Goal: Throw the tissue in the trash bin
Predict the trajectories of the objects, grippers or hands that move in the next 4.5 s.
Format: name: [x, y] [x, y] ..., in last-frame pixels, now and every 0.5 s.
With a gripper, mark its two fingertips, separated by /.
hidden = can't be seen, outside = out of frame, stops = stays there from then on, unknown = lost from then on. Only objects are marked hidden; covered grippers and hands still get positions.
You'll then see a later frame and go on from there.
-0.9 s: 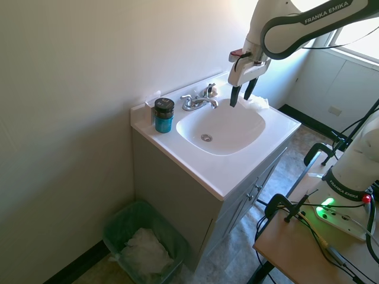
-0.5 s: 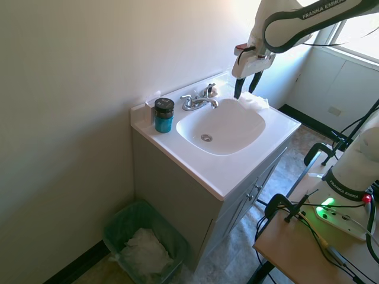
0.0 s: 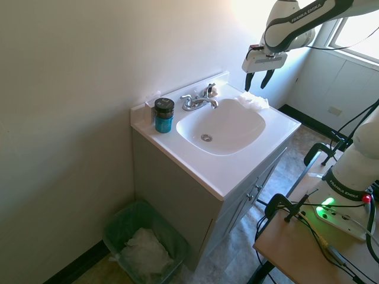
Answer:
crumpled white tissue: [253, 102] [253, 102] [253, 102] [252, 102] [250, 101] [248, 97] [244, 85] [218, 84] [189, 110] [157, 158]
gripper: [261, 86]/[247, 89] [259, 93]/[244, 94] [259, 99]/[244, 99] [257, 100]/[244, 101] [252, 100]/[245, 100] [248, 98]/[246, 98] [247, 80]/[247, 80] [222, 67]/[222, 67] [181, 112]/[181, 112] [143, 158]/[143, 158]

